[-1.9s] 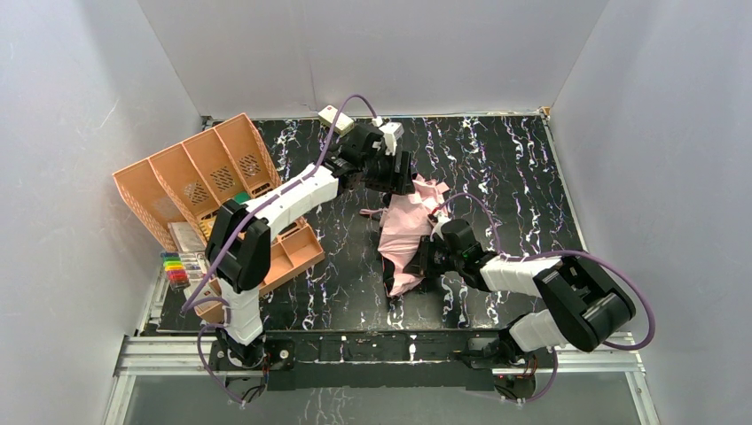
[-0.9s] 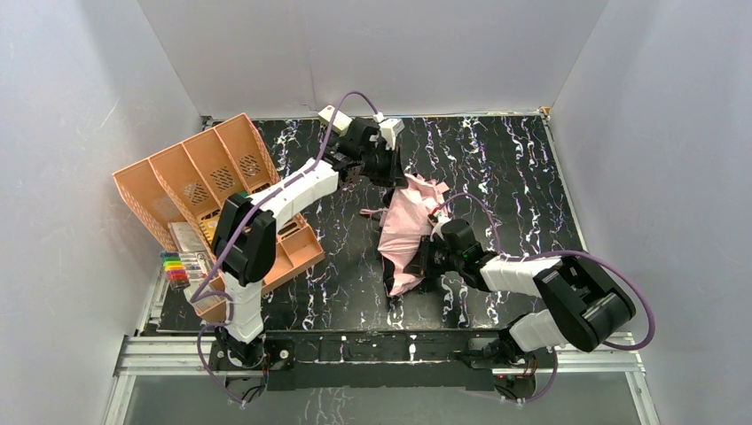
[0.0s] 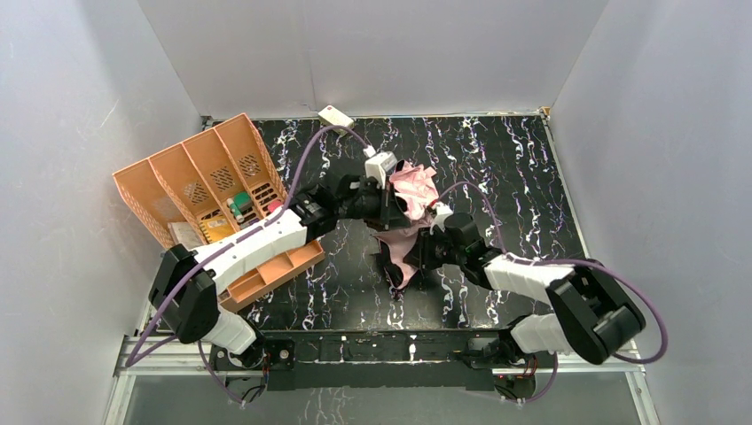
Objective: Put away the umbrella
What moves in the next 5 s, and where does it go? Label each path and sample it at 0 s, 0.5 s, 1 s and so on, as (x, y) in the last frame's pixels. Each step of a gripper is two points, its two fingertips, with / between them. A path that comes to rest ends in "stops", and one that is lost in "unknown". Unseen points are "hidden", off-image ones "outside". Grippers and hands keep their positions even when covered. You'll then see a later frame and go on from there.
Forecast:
robot's left gripper: (410, 223)/(410, 223) (404, 245)/(405, 245) (398, 271)/(412, 281) (400, 291)/(415, 303) (399, 299)/(415, 314) (395, 287)/(415, 304) (366, 204)/(394, 211) (390, 168)/(412, 178) (390, 172)/(409, 183) (392, 174)/(408, 184) (399, 174)/(401, 175)
robot's right gripper: (404, 258)/(409, 257) (411, 275)/(416, 274) (427, 237)/(435, 237) (401, 233)/(405, 232) (402, 252)/(402, 252) (405, 267)/(405, 267) stops

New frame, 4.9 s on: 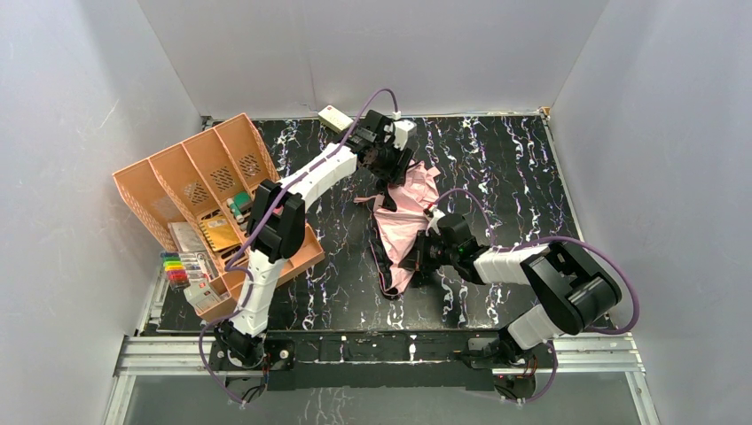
robot's left gripper: (394, 176)/(405, 183) (401, 174)/(401, 174) (417, 162)/(417, 162) (395, 159)/(412, 171) (391, 174)/(409, 186) (391, 165)/(407, 178) (397, 172)/(403, 177) (405, 172)/(405, 172) (416, 160)/(416, 160) (404, 208)/(404, 208) (416, 240)/(416, 240)
robot's right gripper: (402, 265)/(402, 265) (401, 265)/(401, 265) (400, 265)/(400, 265) (400, 264)/(400, 264) (399, 264)/(399, 264) (399, 264)/(399, 264) (399, 264)/(399, 264) (399, 264)/(399, 264) (399, 264)/(399, 264) (403, 265)/(403, 265) (419, 254)/(422, 254)

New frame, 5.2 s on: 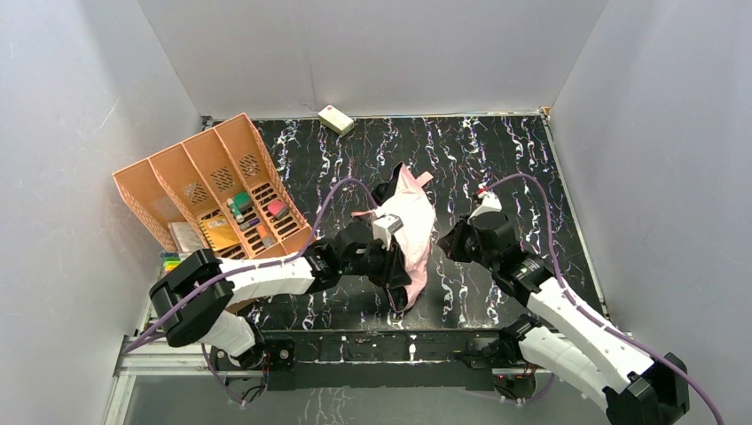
pink and black folding umbrella: (404, 235) (403, 234) (403, 234) (402, 234) (402, 232) (402, 232) (402, 232) (402, 232) (401, 229) (401, 223) (395, 216)
robot's left gripper: (409, 280)/(412, 282) (407, 290)/(417, 299) (406, 294)/(417, 303) (402, 289)/(417, 303) (374, 189)/(398, 195) (394, 167)/(414, 170) (403, 164)/(421, 166) (409, 171)/(421, 171) (415, 170)/(415, 170) (418, 136)/(418, 136) (410, 173)/(410, 173)
robot's right gripper: (439, 240)/(440, 240) (414, 238)/(414, 238) (398, 251)/(398, 251) (404, 273)/(404, 273) (402, 269)/(402, 269) (401, 268)/(401, 268) (401, 268)/(401, 268) (400, 268)/(400, 268) (401, 268)/(401, 268) (396, 256)/(396, 256) (394, 247)/(394, 247)

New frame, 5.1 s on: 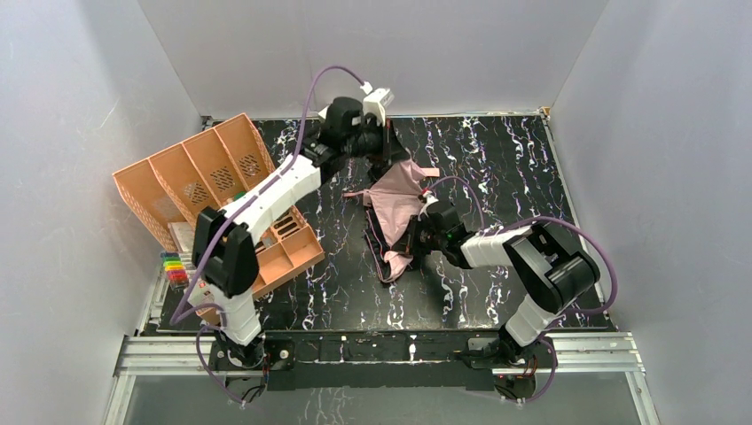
pink and black folding umbrella: (394, 215) (396, 224) (393, 234) stops
robot's left gripper: (411, 156)/(411, 156) (406, 221)/(406, 221) (397, 251)/(397, 251) (387, 271)/(394, 274) (387, 276)/(391, 278) (389, 283)/(389, 283) (387, 281)/(395, 285) (364, 197)/(384, 198) (387, 166)/(409, 168) (394, 170)/(408, 171) (394, 175)/(400, 176)
robot's right gripper: (395, 247)/(395, 247) (403, 252)/(404, 252) (426, 248)/(426, 248) (406, 232)/(407, 232) (392, 235)/(392, 235) (387, 248)/(387, 248) (390, 266)/(390, 266) (394, 266)/(394, 266) stops

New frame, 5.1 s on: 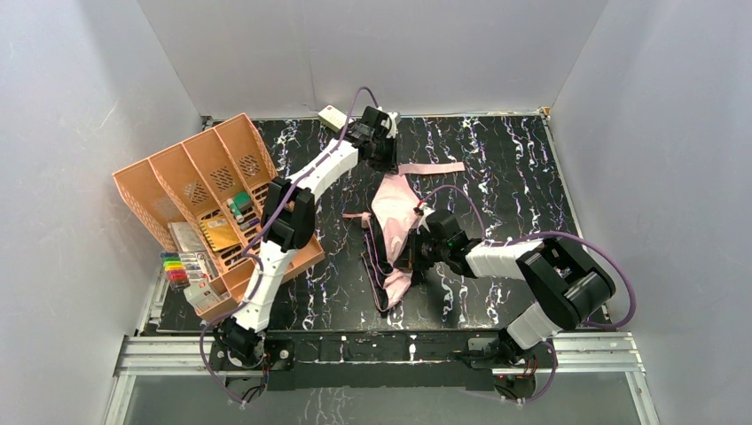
pink and black folding umbrella: (391, 236) (383, 212) (380, 220) (382, 235) (382, 240) (383, 244) stops
robot's left gripper: (398, 171)/(398, 171) (399, 132)/(399, 132) (385, 169)/(385, 169) (389, 233)/(389, 233) (382, 260)/(382, 260) (378, 262)/(390, 265) (379, 264)/(391, 267) stops
robot's right gripper: (397, 265)/(397, 265) (387, 250)/(387, 250) (385, 244)/(385, 244) (385, 245)/(385, 245) (394, 254)/(396, 254) (406, 246)/(410, 246) (387, 227)/(394, 227) (383, 230)/(394, 231) (381, 229)/(384, 230) (394, 247)/(394, 247) (410, 277)/(410, 277)

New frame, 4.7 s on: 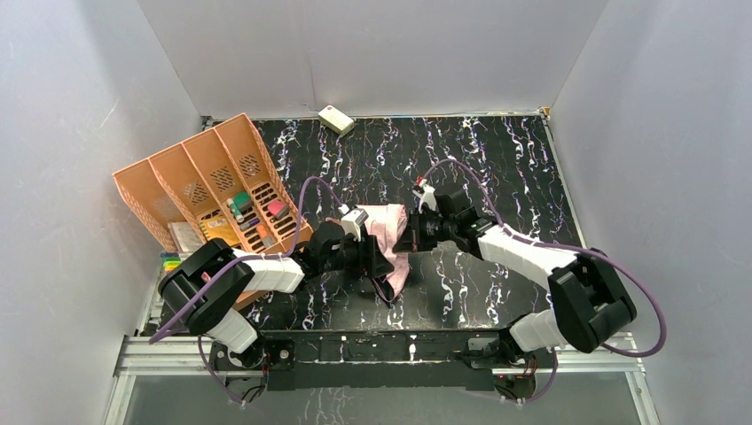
robot's left gripper: (380, 265)/(394, 269) (380, 266)/(394, 270) (380, 266)/(393, 269) (380, 266)/(393, 268) (380, 266)/(393, 270) (380, 267)/(394, 272) (371, 269)/(389, 277) (344, 220)/(369, 225) (350, 202)/(372, 211) (367, 205)/(381, 218) (376, 218)/(387, 231)
robot's right gripper: (394, 248)/(394, 248) (410, 277)/(410, 277) (412, 291)/(413, 291) (419, 280)/(428, 277) (396, 235)/(397, 235) (381, 234)/(381, 234) (387, 253)/(387, 253) (393, 253)/(393, 253) stops

